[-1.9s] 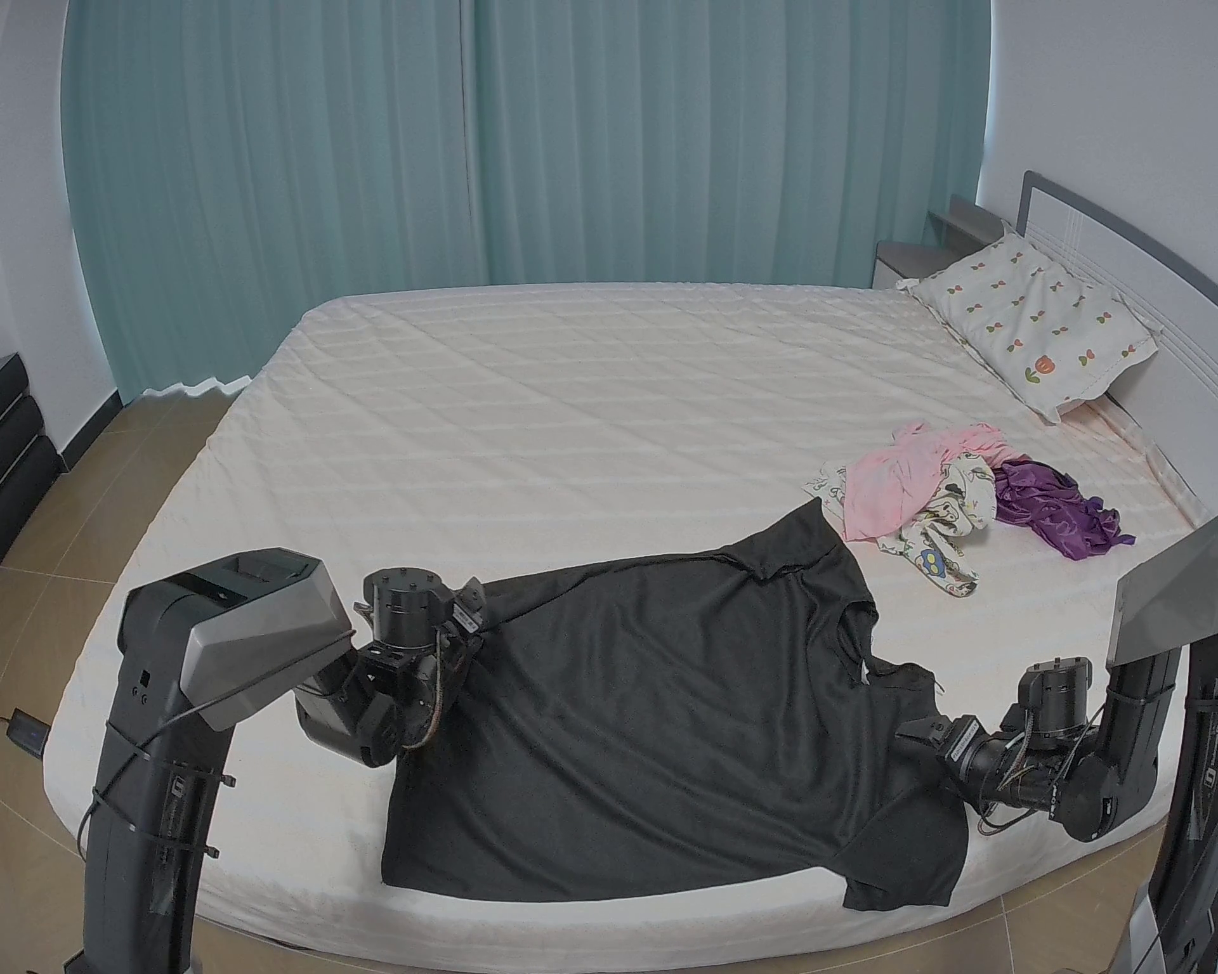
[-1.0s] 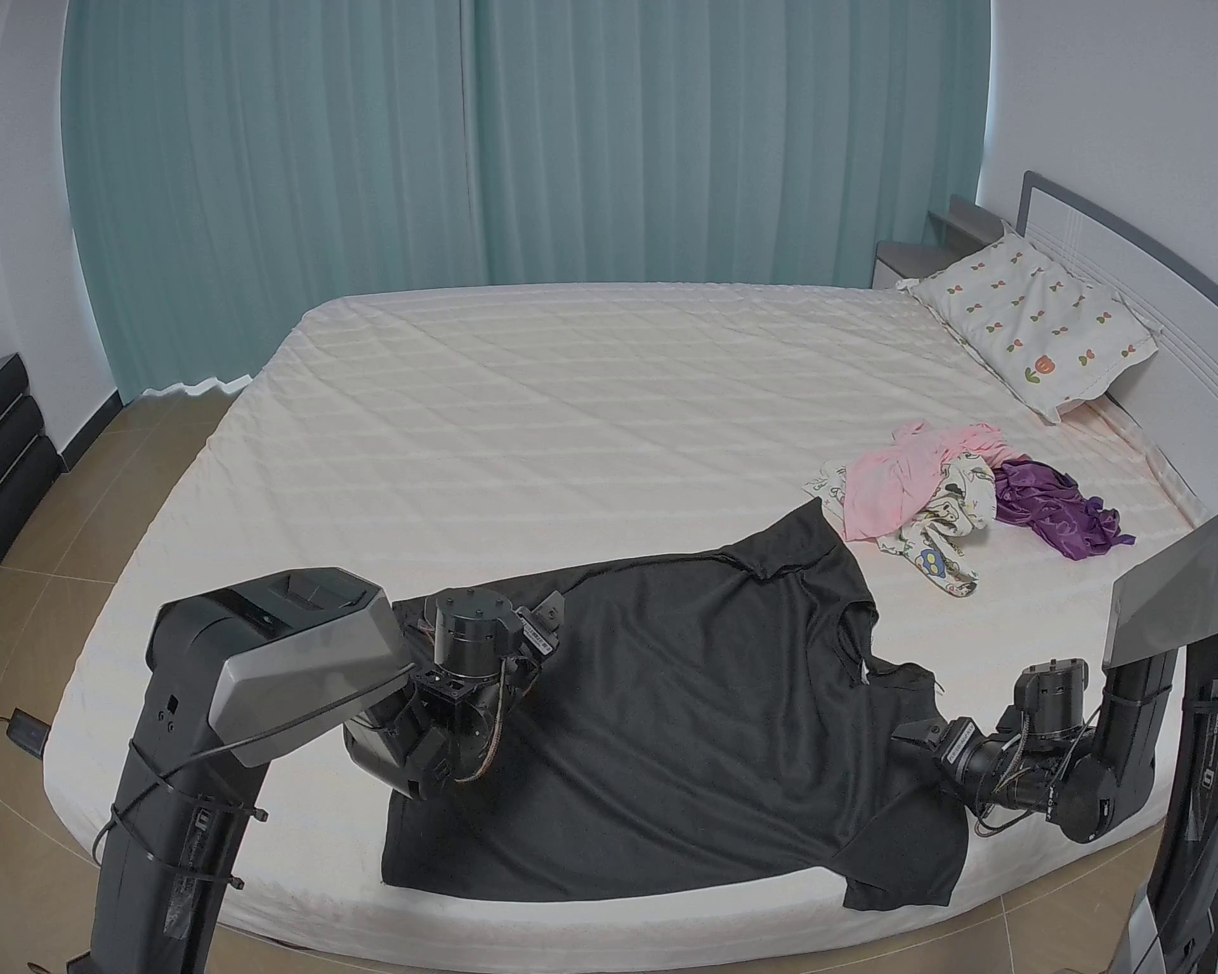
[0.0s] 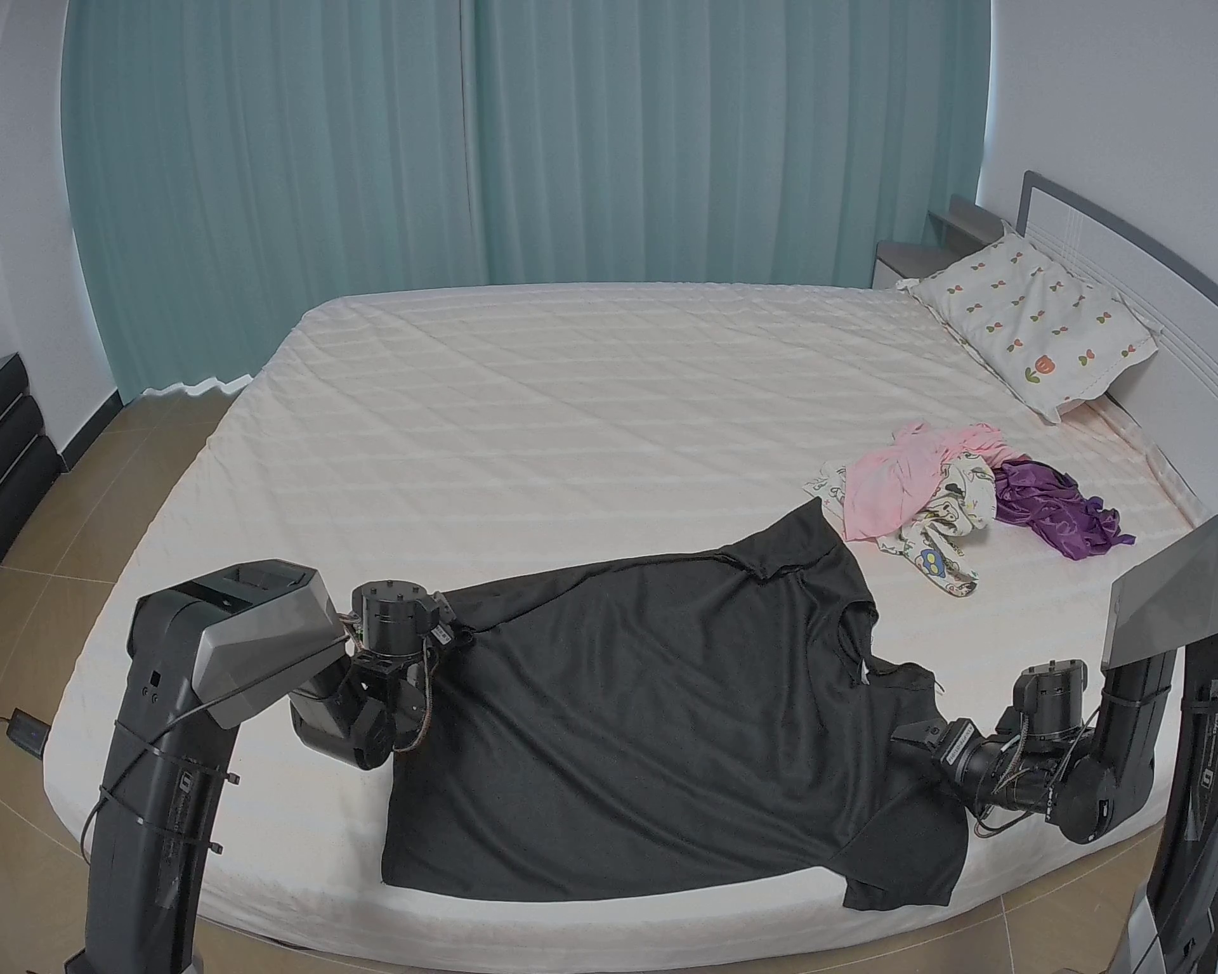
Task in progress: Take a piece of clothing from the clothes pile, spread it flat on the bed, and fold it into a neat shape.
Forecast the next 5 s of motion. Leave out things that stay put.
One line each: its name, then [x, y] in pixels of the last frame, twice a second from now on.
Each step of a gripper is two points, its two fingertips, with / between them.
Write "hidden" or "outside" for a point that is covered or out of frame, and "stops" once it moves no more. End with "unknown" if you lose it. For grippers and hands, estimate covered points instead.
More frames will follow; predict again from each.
robot's left gripper: [380, 644]/[437, 598] [365, 630]/[417, 578] [435, 623]/[495, 576] [415, 610]/[475, 567] [401, 628]/[461, 585] [405, 635]/[465, 593] [422, 588]/[425, 585] [401, 551]/[404, 548] [389, 559]/[408, 536] [373, 596]/[411, 539] [382, 605]/[415, 541]
robot's right gripper: [898, 733]/[938, 783] [898, 733]/[938, 784] [897, 735]/[938, 785] [897, 735]/[938, 785] [896, 736]/[937, 786] [896, 736]/[937, 785] [894, 736]/[936, 785] [894, 738]/[935, 787] [892, 740]/[934, 789] [905, 711]/[943, 762] [903, 643]/[947, 693]

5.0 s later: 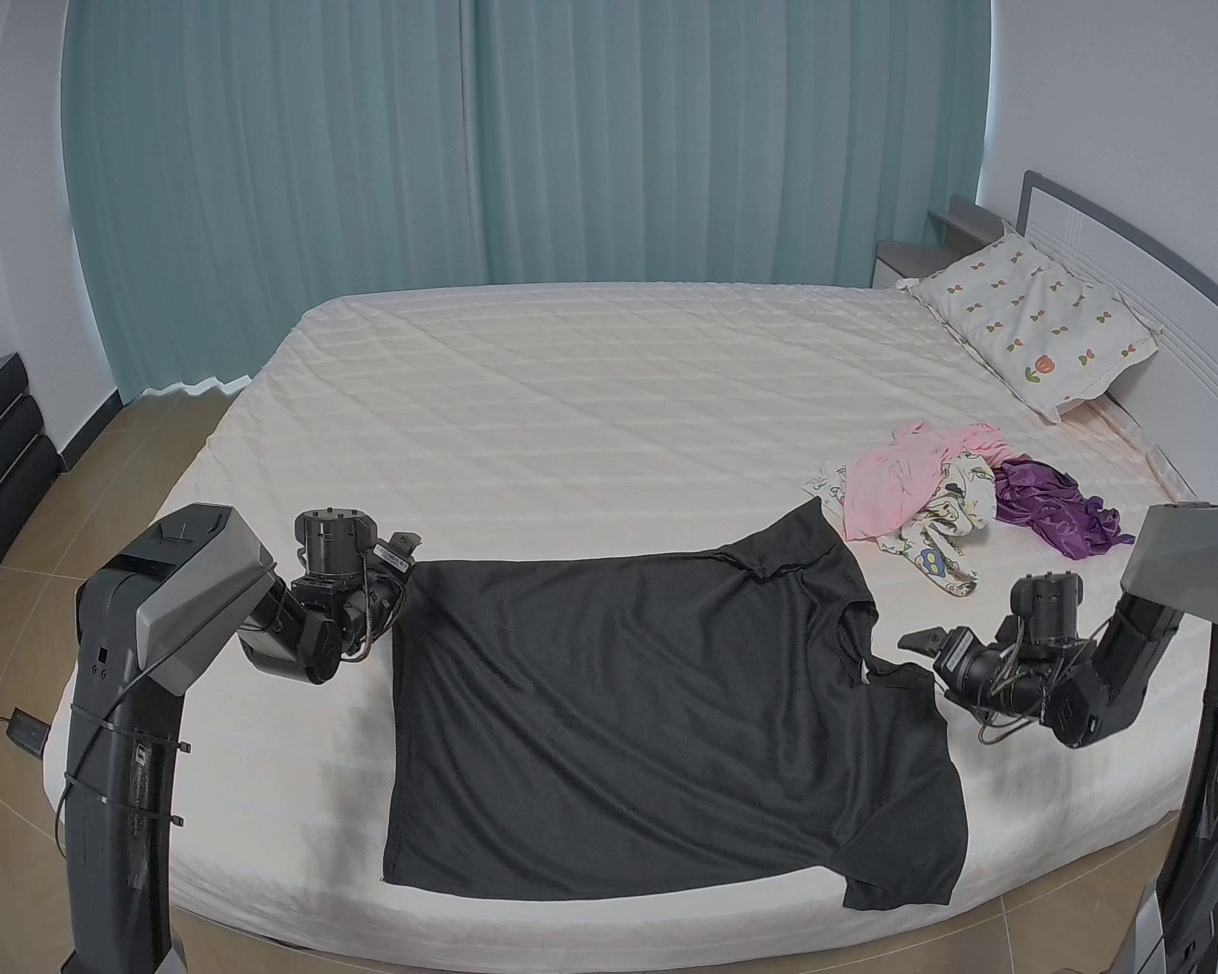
black T-shirt: [666, 723] [666, 723] [666, 723] [670, 721] [674, 719] [674, 695] [674, 670] [674, 654] [674, 645] stops
robot's left gripper: [382, 605]/[415, 541] [381, 605]/[413, 541] [381, 604]/[413, 540] [381, 604]/[414, 540] [382, 604]/[414, 541] [382, 618]/[420, 554] [370, 697]/[415, 633] [381, 774]/[446, 728] [398, 781]/[465, 751] [406, 787]/[410, 786] [399, 791]/[403, 789]
robot's right gripper: [903, 643]/[947, 693] [853, 629]/[907, 658] [875, 642]/[878, 644] [912, 607]/[915, 609] [904, 593]/[939, 612] [918, 590]/[968, 627] [931, 639]/[979, 686] [923, 687]/[966, 741] [917, 707]/[960, 759] [902, 750]/[956, 783] [925, 780]/[931, 783]

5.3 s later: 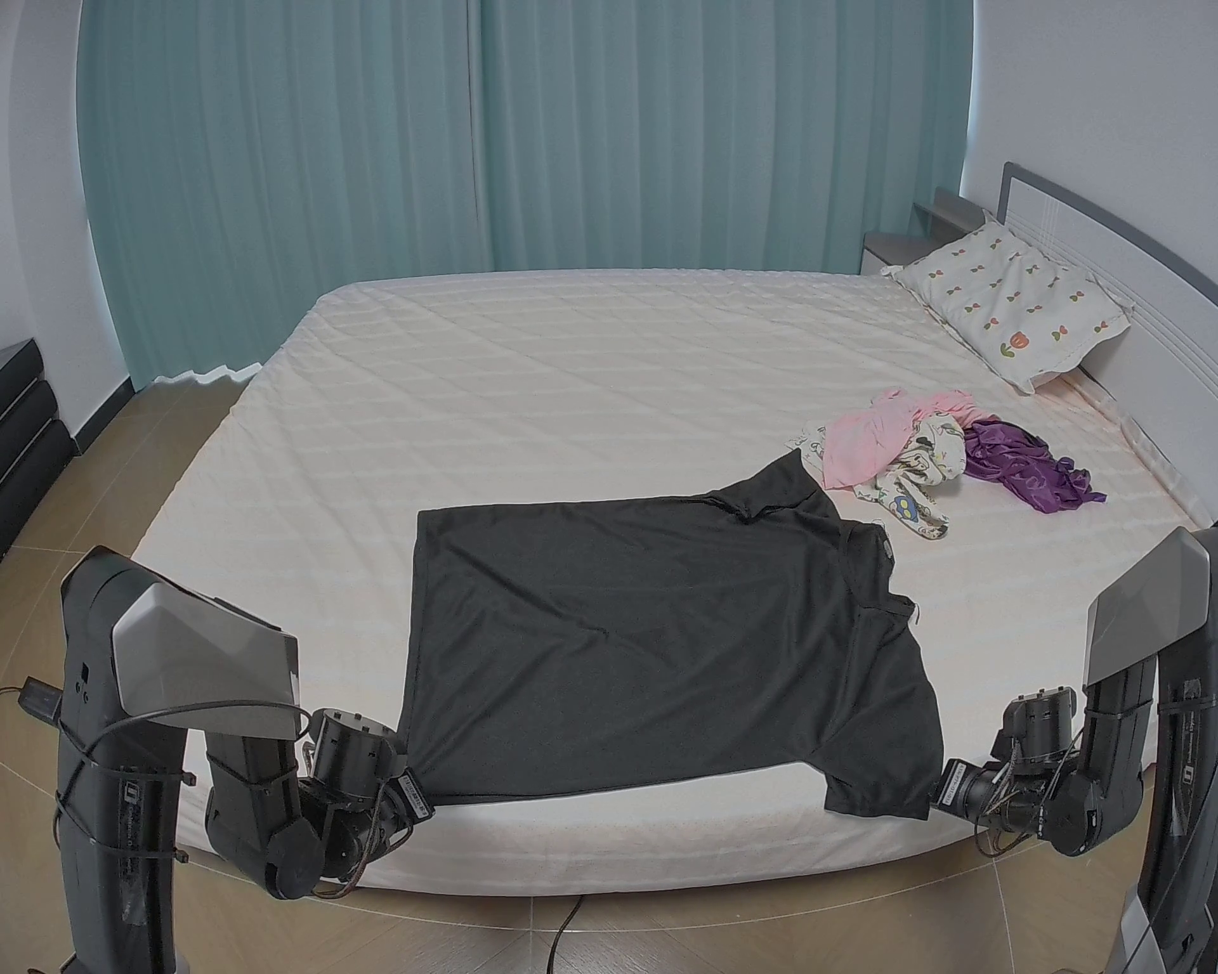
black T-shirt: [668, 643] [668, 643] [668, 643] [668, 647] [666, 656] [664, 656] [664, 677] [665, 717] [666, 762] [666, 780] [666, 778]
robot's left gripper: [394, 793]/[398, 791] [389, 789]/[393, 787] [390, 787]/[394, 786] [381, 793]/[385, 791] [367, 805]/[371, 804] [333, 799]/[408, 772] [339, 765]/[405, 725] [342, 758]/[406, 716] [364, 753]/[421, 704] stops
robot's right gripper: [934, 788]/[937, 789] [902, 772]/[956, 791] [913, 780]/[920, 781] [929, 814]/[932, 814] [942, 829]/[946, 830] [930, 782]/[989, 793] [918, 668]/[974, 693] [849, 576]/[900, 621] [778, 569]/[831, 616] [748, 573]/[802, 617] [735, 504]/[782, 549]

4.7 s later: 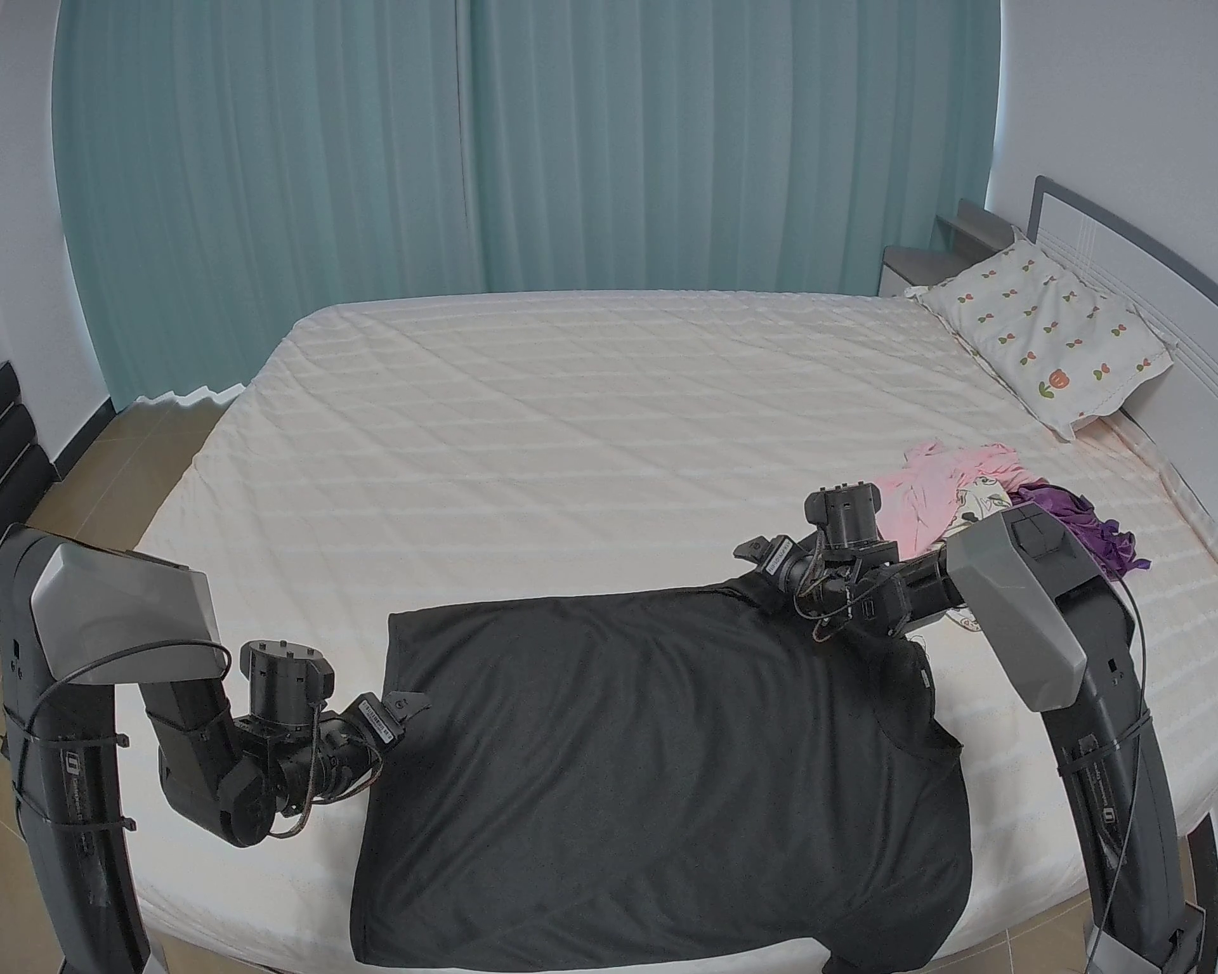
black T-shirt: [666, 780] [666, 776] [666, 776] [666, 776] [666, 776] [666, 764] [666, 746] [666, 742] [666, 742] [666, 734] [665, 707]
robot's left gripper: [370, 752]/[425, 701] [369, 755]/[424, 705] [368, 759]/[422, 709] [367, 761]/[422, 710] [366, 758]/[419, 708] [366, 775]/[420, 727] [369, 785]/[425, 739] [370, 785]/[425, 738] [370, 786]/[425, 739] [370, 786]/[425, 739] [369, 794]/[428, 752]
robot's right gripper: [742, 552]/[793, 597] [736, 479]/[783, 521] [733, 460]/[788, 491] [756, 498]/[811, 530] [814, 554]/[872, 588] [896, 618]/[949, 656] [896, 651]/[946, 679] [895, 656]/[932, 677] [930, 668]/[932, 670] [916, 638]/[960, 672] [938, 677]/[983, 726]

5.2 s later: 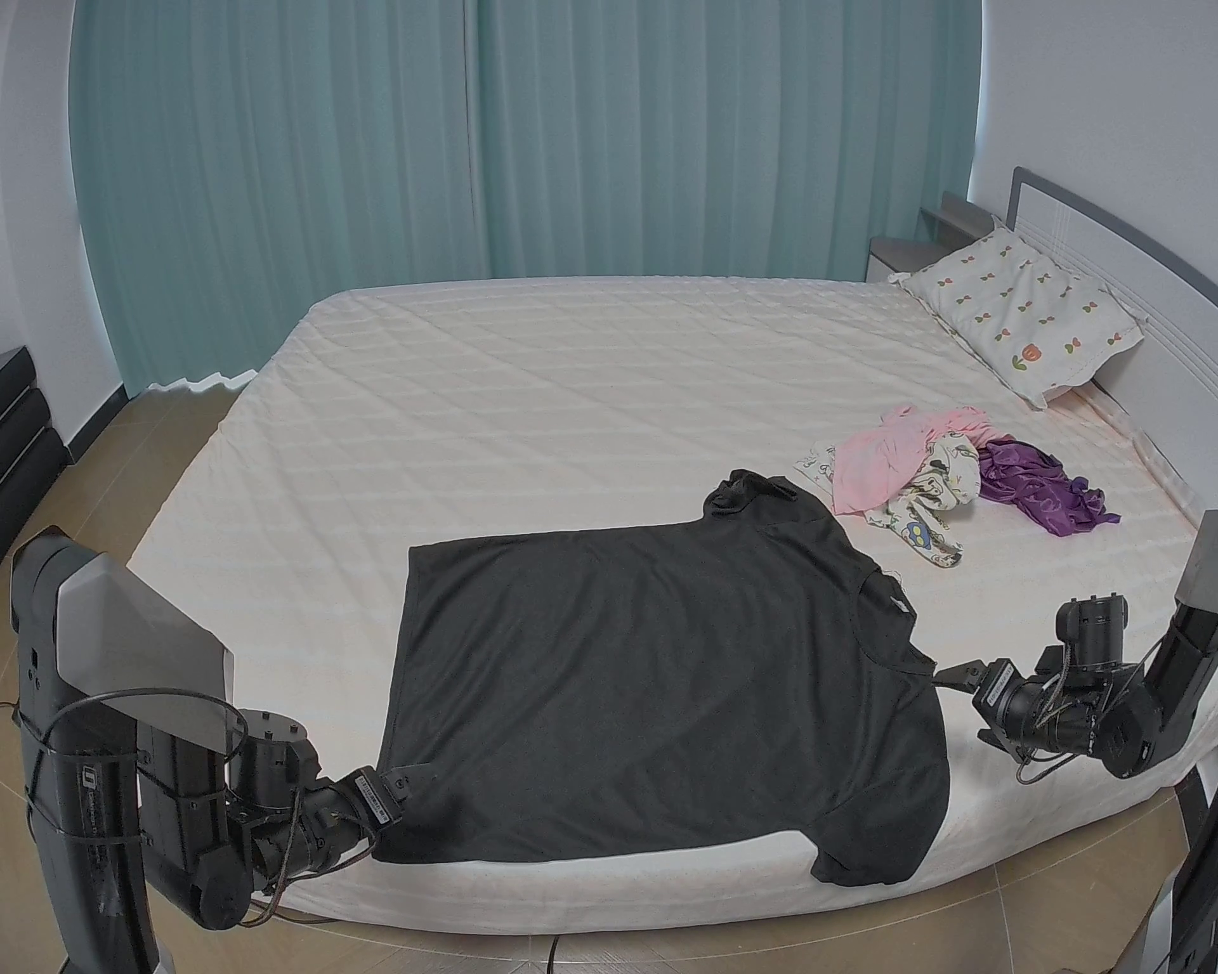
black T-shirt: [664, 692] [664, 687] [664, 680] [662, 666] [662, 665] [662, 664] [663, 661] [667, 655] stops
robot's left gripper: [365, 807]/[429, 770] [356, 846]/[422, 806] [364, 857]/[431, 816] [371, 843]/[440, 806] [363, 815]/[436, 788] [381, 813]/[456, 788] [391, 794]/[395, 791] [387, 773]/[391, 770] stops
robot's right gripper: [939, 679]/[982, 732] [933, 691]/[970, 744] [930, 727]/[969, 778] [932, 728]/[970, 778] [929, 733]/[968, 783] [925, 738]/[965, 788] [920, 747]/[966, 787] [898, 728]/[948, 760] [899, 694]/[947, 728] [894, 692]/[944, 724] [900, 694]/[906, 697]

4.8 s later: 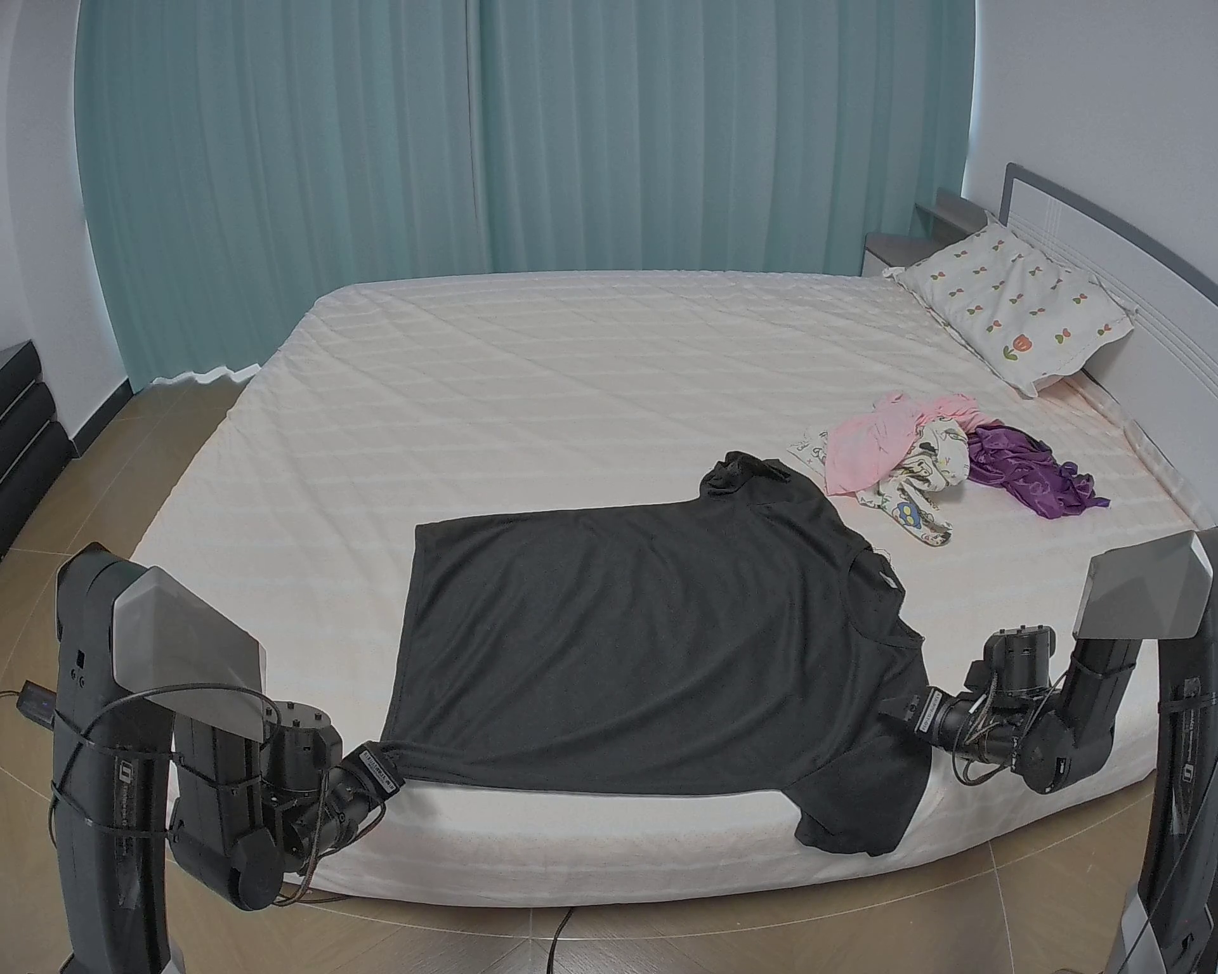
black T-shirt: [668, 652] [666, 648] [664, 644] [662, 641] [662, 641] [662, 641] [662, 641] [664, 643] [663, 657] [662, 674] [658, 683]
robot's left gripper: [382, 765]/[386, 762] [382, 765]/[386, 762] [382, 765]/[386, 762] [382, 765]/[387, 762] [383, 764]/[387, 761] [383, 765]/[387, 762] [383, 765]/[387, 762] [383, 765]/[387, 762] [373, 792]/[378, 789] [364, 814]/[369, 812] [355, 853]/[361, 852]
robot's right gripper: [884, 703]/[924, 725] [897, 656]/[900, 658] [882, 638]/[934, 668] [879, 750]/[934, 776] [855, 802]/[917, 810] [847, 789]/[910, 794] [849, 784]/[900, 787] [893, 790]/[897, 790] [944, 814]/[948, 814] [957, 845]/[961, 845] [965, 873]/[969, 872]

